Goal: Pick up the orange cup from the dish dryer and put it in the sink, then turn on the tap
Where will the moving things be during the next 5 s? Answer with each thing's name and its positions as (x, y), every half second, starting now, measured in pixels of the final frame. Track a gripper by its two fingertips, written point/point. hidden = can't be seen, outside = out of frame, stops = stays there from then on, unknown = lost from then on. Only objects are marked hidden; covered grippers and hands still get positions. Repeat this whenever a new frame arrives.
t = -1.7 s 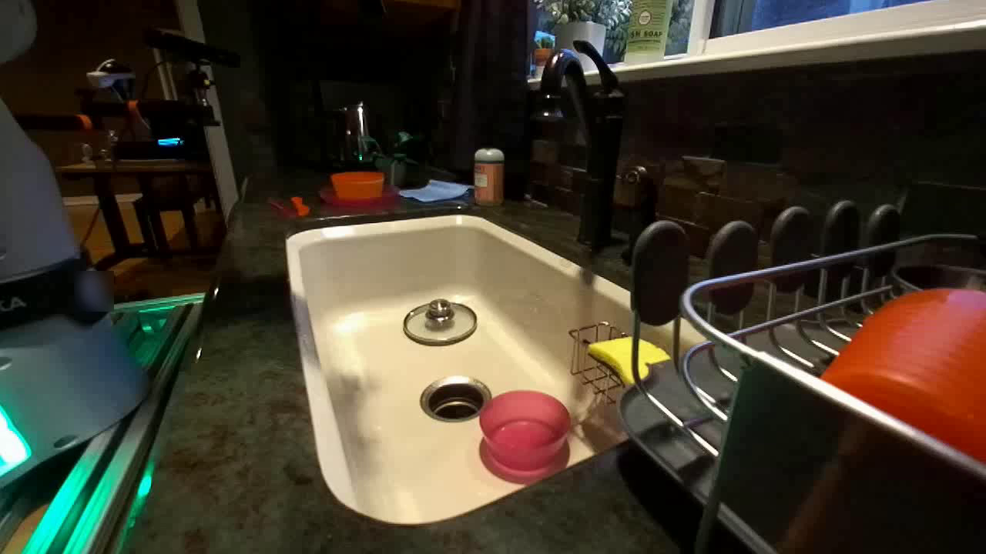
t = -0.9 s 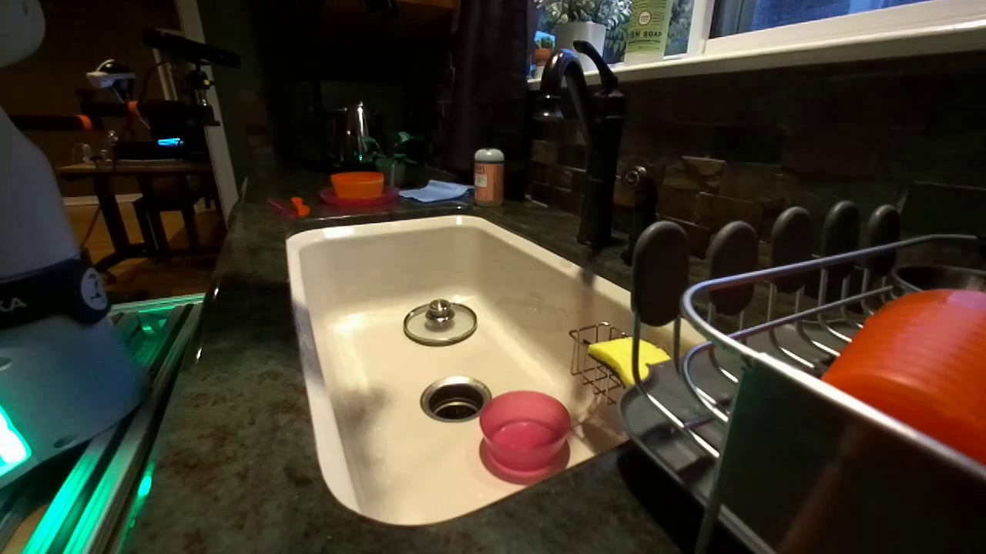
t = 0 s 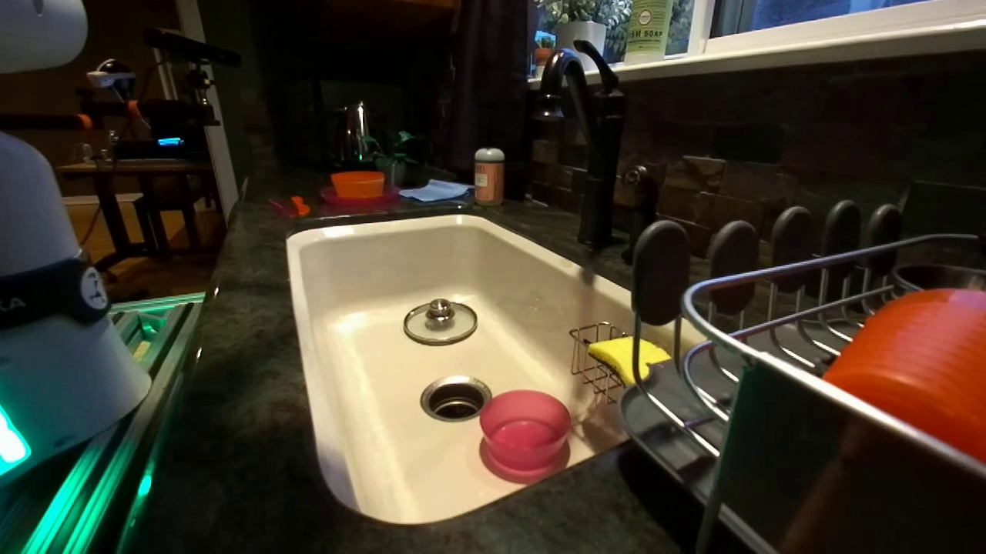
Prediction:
gripper: outside outside outside outside outside outside/(935, 4) outside/(944, 124) outside outside outside outside

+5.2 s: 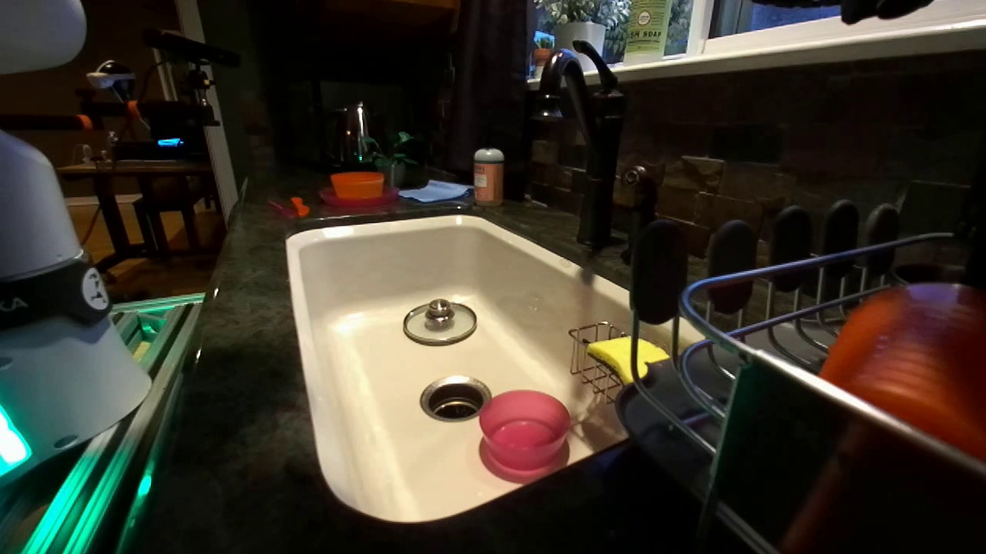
orange plastic cup: (929, 379) (924, 346) (931, 266) (920, 140) (777, 119) (681, 105) (661, 138) (614, 193) (556, 229) (562, 243) (566, 257)
gripper: outside outside outside outside (806, 5)/(804, 12) (701, 58)/(702, 62) (680, 94)/(682, 97) (624, 166)/(626, 168) (557, 206)/(560, 207) (552, 213)/(553, 215) (602, 217)/(602, 218)

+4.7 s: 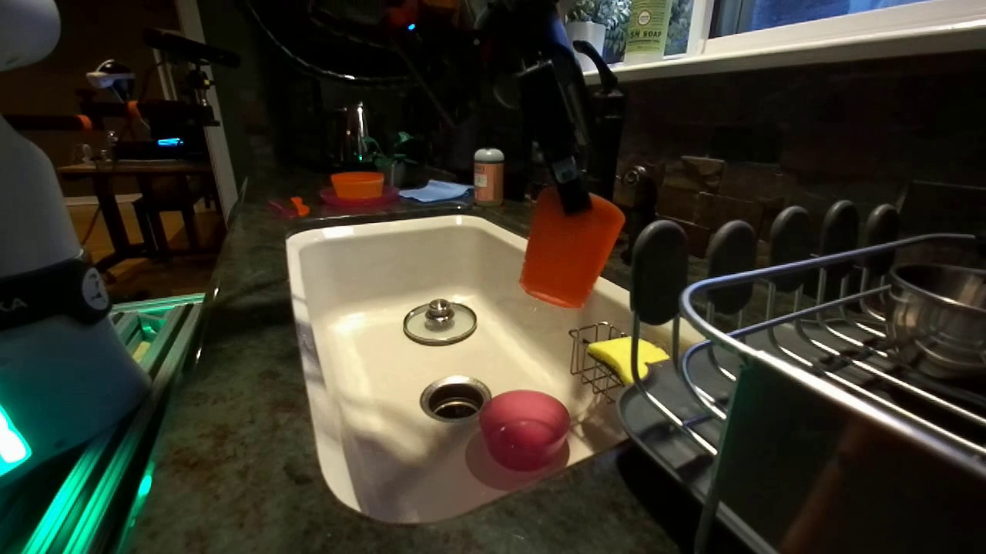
orange plastic cup: (570, 248) (562, 265) (555, 282) (548, 297) (542, 312) (534, 328) (525, 342) (524, 355) (528, 362) (530, 369) (528, 376)
gripper: (584, 211)/(585, 213) (600, 225)/(600, 226) (571, 262)/(570, 261) (562, 288)/(562, 286) (551, 305)/(551, 303) (557, 316)/(556, 315) (540, 335)/(539, 334) (545, 345)/(544, 344) (542, 355)/(541, 353) (552, 361)/(550, 360) (545, 371)/(543, 369)

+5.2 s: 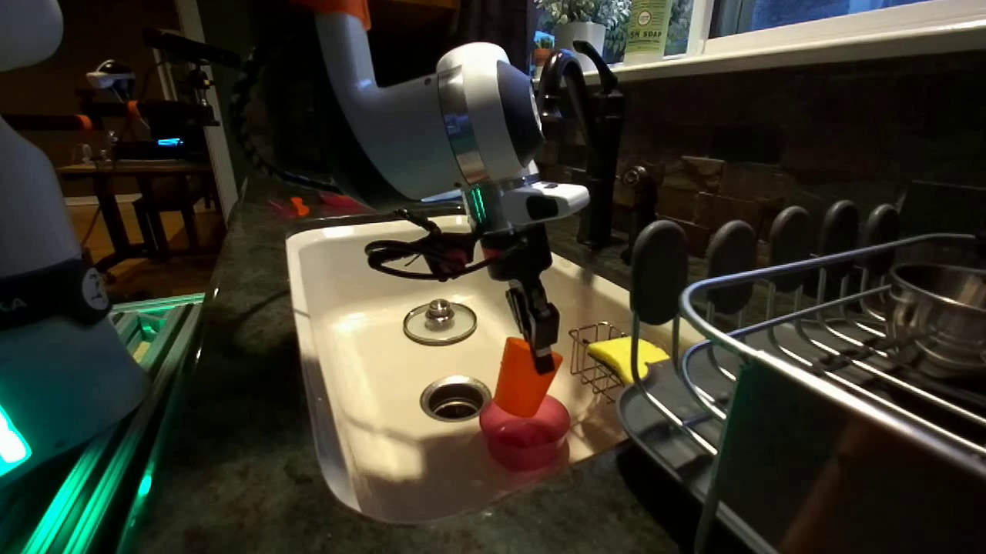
orange plastic cup: (527, 377) (520, 386) (514, 385) (512, 395) (521, 399) (530, 396) (530, 394) (527, 396) (528, 399) (523, 388) (521, 399)

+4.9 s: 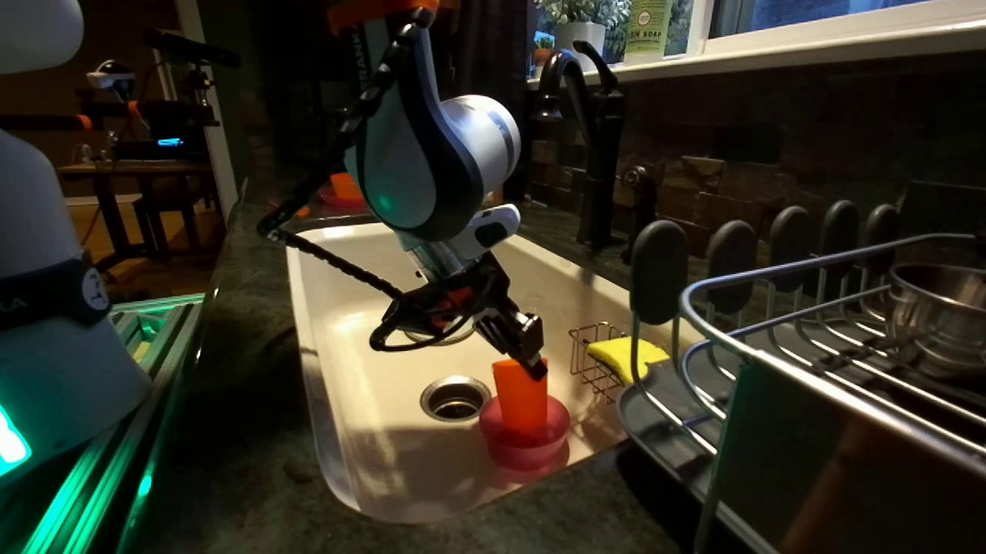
gripper: (540, 374)/(538, 374) (544, 386)/(534, 383) (550, 387)/(519, 377) (529, 385)/(493, 371) (506, 373)/(485, 357) (484, 355)/(479, 337) (463, 321)/(467, 309) (472, 306)/(475, 298) (488, 239)/(477, 241) (512, 166)/(492, 183) (524, 86)/(499, 124)

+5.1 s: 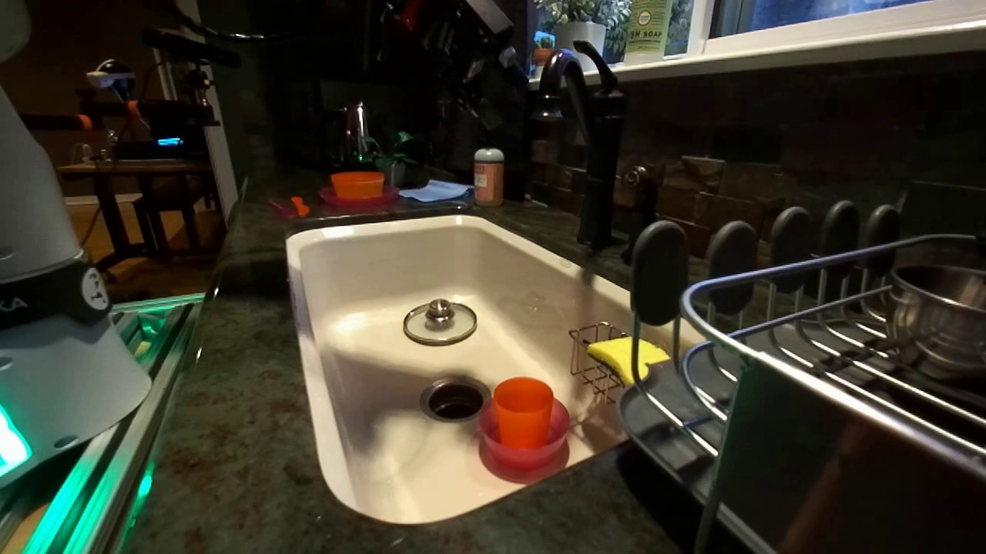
gripper: (524, 87)/(498, 124) (532, 59)/(505, 96) (562, 6)/(529, 49) outside/(547, 24) outside/(546, 26) (592, 4)/(545, 21) (596, 12)/(550, 26) (598, 22)/(553, 33) (603, 32)/(564, 41) (604, 40)/(566, 47) (590, 50)/(577, 52)

